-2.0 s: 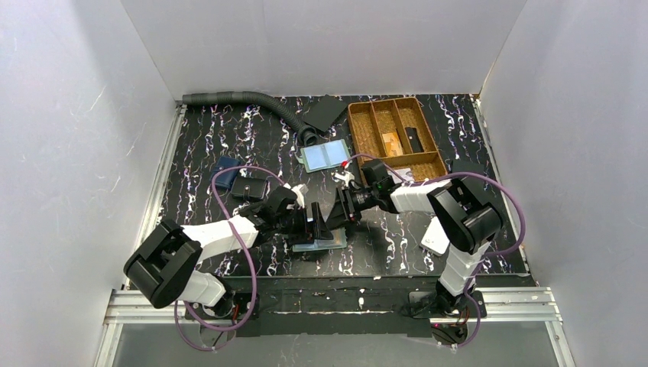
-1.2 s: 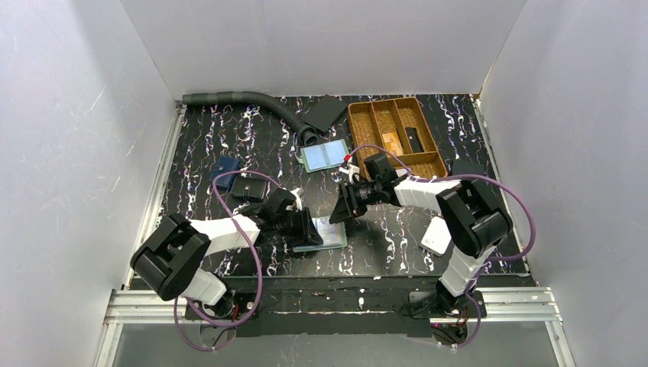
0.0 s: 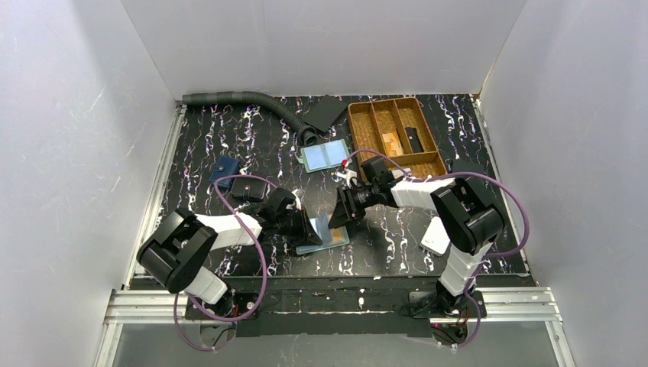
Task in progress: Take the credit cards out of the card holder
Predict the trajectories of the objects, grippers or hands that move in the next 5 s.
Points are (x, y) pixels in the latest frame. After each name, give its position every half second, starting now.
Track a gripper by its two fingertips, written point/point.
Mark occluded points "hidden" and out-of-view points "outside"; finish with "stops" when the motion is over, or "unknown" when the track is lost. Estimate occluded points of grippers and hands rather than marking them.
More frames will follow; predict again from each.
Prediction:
left gripper: (323, 242)/(317, 243) (323, 242)/(316, 244) (320, 241)/(312, 244) (316, 239)/(306, 243) (308, 235)/(296, 243) (300, 228)/(283, 242) (304, 229)/(282, 241) (304, 232)/(287, 240) (305, 235)/(291, 240) (306, 235)/(293, 240) (307, 236)/(297, 240)
right gripper: (328, 227)/(334, 227) (324, 230)/(330, 230) (321, 230)/(328, 230) (318, 232)/(324, 232) (310, 231)/(317, 230) (303, 229)/(310, 229) (308, 231)/(314, 230) (316, 235)/(322, 234) stops

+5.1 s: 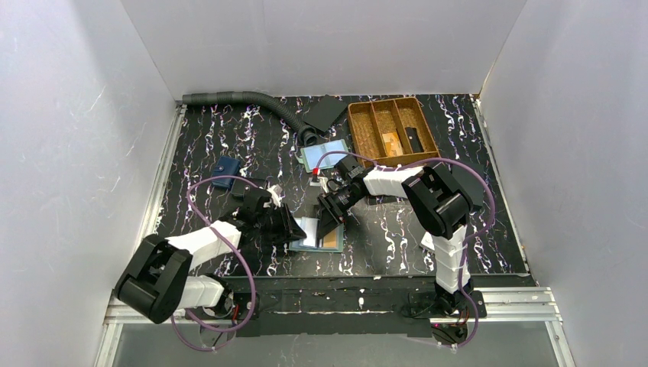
white card with black stripe: (311, 233) (312, 233) (316, 232) (318, 232) (319, 231) (321, 230) (323, 228) (326, 224) (334, 213) (341, 203) (340, 205)
left gripper: (307, 236)/(298, 239) (306, 237)/(300, 240) (309, 237)/(303, 240) (312, 237)/(306, 240) (312, 237)/(306, 240) (311, 236)/(305, 240) (310, 235)/(304, 240) (309, 233)/(302, 240) (309, 229)/(292, 240) (314, 225)/(288, 239) (335, 218)/(314, 227)
right gripper: (317, 239)/(323, 237) (318, 238)/(324, 236) (323, 230)/(329, 229) (323, 226)/(329, 226) (325, 224)/(331, 224) (327, 222)/(333, 222) (329, 220)/(335, 220) (333, 216)/(338, 216) (339, 205)/(344, 205) (345, 196)/(350, 196) (344, 196)/(350, 196)

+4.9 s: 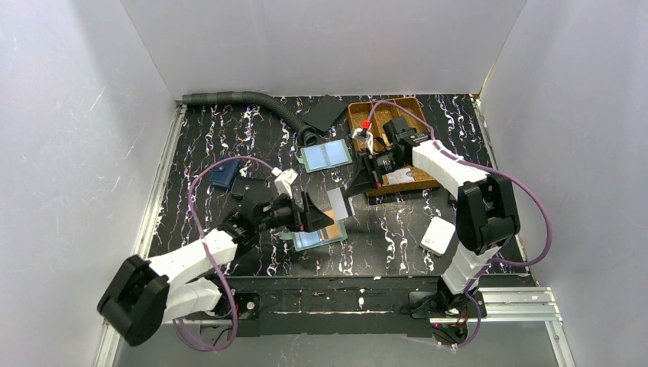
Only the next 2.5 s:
white card with black stripe: (340, 204) (339, 207) (335, 210) (328, 215) stops
left gripper: (334, 221)/(310, 231) (337, 212)/(325, 218) (334, 210)/(329, 214) (327, 215)/(322, 219) (328, 213)/(323, 218) (327, 209)/(325, 215)
right gripper: (344, 196)/(349, 196) (345, 198)/(350, 198) (347, 201)/(357, 199) (351, 205)/(370, 201) (348, 213)/(367, 212) (334, 215)/(341, 221)

